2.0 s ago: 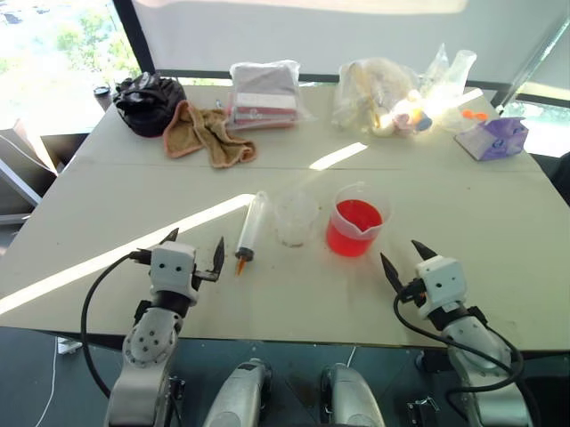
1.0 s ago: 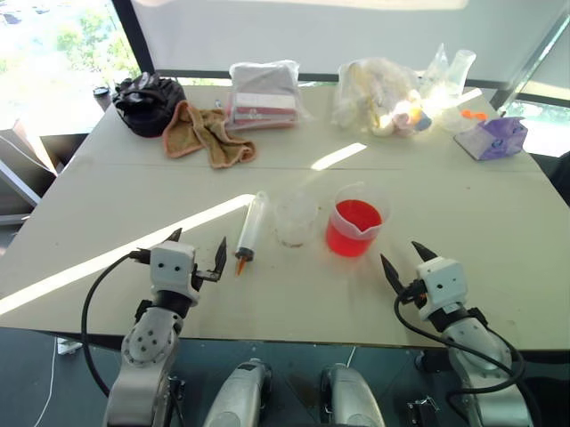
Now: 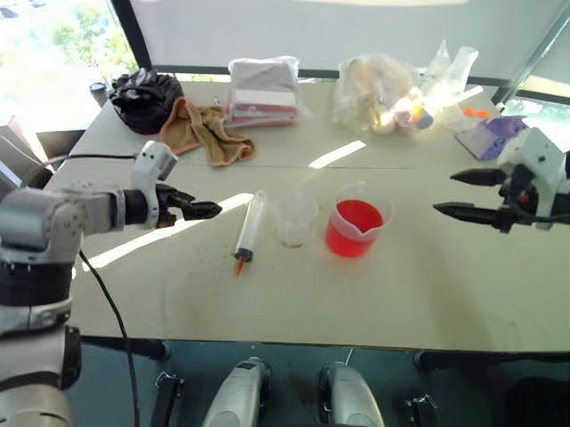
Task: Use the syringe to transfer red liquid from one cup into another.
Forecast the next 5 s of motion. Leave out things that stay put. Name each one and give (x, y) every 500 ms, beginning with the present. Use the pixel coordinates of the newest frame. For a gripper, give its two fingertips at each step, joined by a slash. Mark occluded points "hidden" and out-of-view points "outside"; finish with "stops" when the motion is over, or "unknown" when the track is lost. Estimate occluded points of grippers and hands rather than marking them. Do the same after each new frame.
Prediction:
clear syringe with orange tip: (251, 230) (251, 230) (251, 230) (248, 230) (235, 232) (216, 213) (219, 221) (227, 223) (228, 223) (227, 209) (283, 61)
left gripper: (196, 198)/(223, 209) (223, 190)/(246, 211) (233, 204)/(262, 222) (240, 212)/(266, 219) (237, 214)/(257, 219) (214, 193)/(232, 196) (215, 206)/(237, 209) (218, 212)/(248, 216) (218, 214)/(251, 219) (219, 201)/(239, 203) (283, 42)/(299, 43)
right gripper: (433, 206)/(450, 177) (403, 203)/(412, 169) (385, 219)/(387, 180) (378, 214)/(381, 175) (375, 211)/(379, 171) (371, 205)/(376, 165) (369, 207)/(372, 168) (369, 210)/(372, 172) (370, 208)/(373, 169) (370, 209)/(373, 170) (380, 188)/(394, 149)

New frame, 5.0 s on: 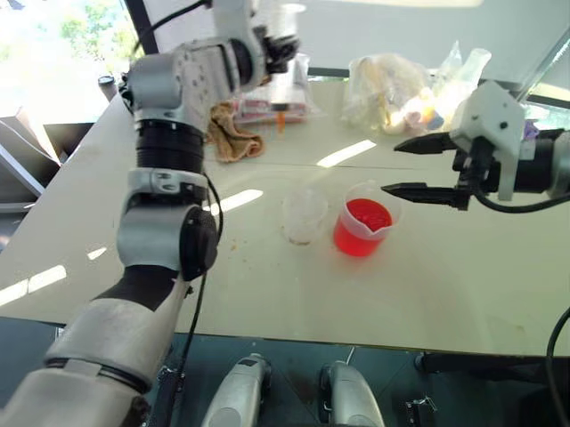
clear syringe with orange tip: (283, 61) (350, 96) (386, 155) (391, 171) (388, 181) (384, 181) (379, 179) (379, 170) (379, 167) (377, 154) (361, 102)
left gripper: (283, 42)/(299, 43) (351, 76)/(372, 82) (388, 137)/(409, 155) (394, 153)/(415, 173) (391, 163)/(412, 182) (386, 164)/(407, 184) (380, 165)/(401, 183) (377, 162)/(400, 181) (375, 164)/(398, 183) (373, 150)/(396, 169) (356, 97)/(384, 110)
right gripper: (380, 188)/(394, 149) (402, 155)/(420, 123) (428, 118)/(448, 93) (415, 123)/(430, 107) (403, 133)/(411, 125) (398, 135)/(405, 128) (391, 133)/(397, 127) (393, 121)/(399, 114) (395, 117)/(405, 104) (405, 114)/(426, 83) (422, 91)/(444, 67)

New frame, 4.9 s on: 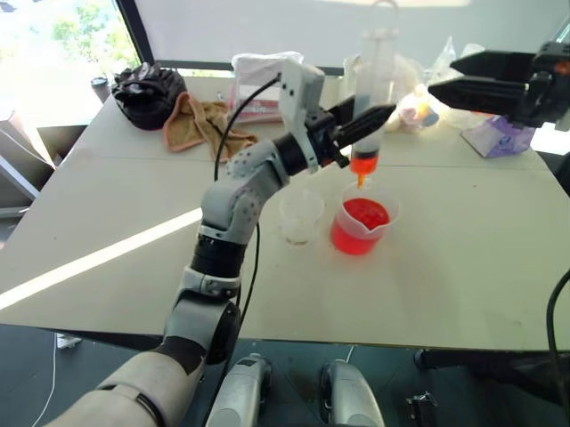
clear syringe with orange tip: (372, 100) (316, 114) (315, 153) (316, 155) (313, 157) (313, 159) (309, 164) (307, 166) (304, 162) (292, 152) (251, 173)
left gripper: (367, 93)/(396, 106) (310, 111)/(337, 125) (309, 148)/(334, 162) (311, 149)/(336, 164) (307, 151)/(331, 165) (307, 153)/(331, 167) (304, 152)/(328, 167) (303, 152)/(326, 168) (300, 148)/(323, 163) (287, 136)/(311, 149) (247, 151)/(267, 161)
right gripper: (427, 89)/(450, 65) (400, 99)/(419, 76) (364, 98)/(384, 80) (324, 106)/(346, 91) (320, 105)/(331, 97) (317, 112)/(326, 105) (314, 124)/(322, 117) (309, 134)/(319, 124) (307, 150)/(326, 125) (362, 150)/(378, 125) (367, 203)/(379, 171)

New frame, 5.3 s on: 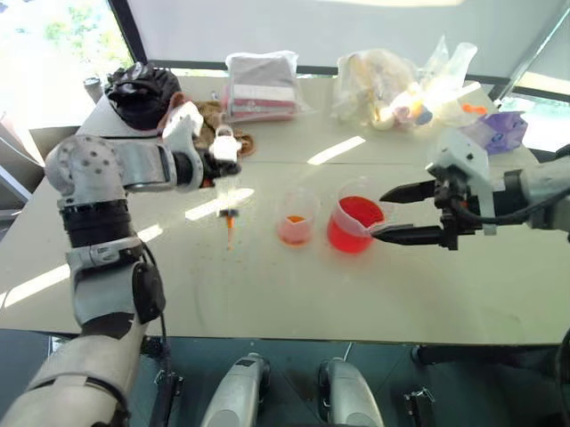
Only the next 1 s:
clear syringe with orange tip: (227, 185) (229, 213) (231, 228)
left gripper: (223, 160)/(241, 168) (228, 184)/(248, 193) (224, 180)/(248, 186)
right gripper: (370, 234)/(379, 199) (368, 237)/(374, 198) (362, 236)/(366, 196)

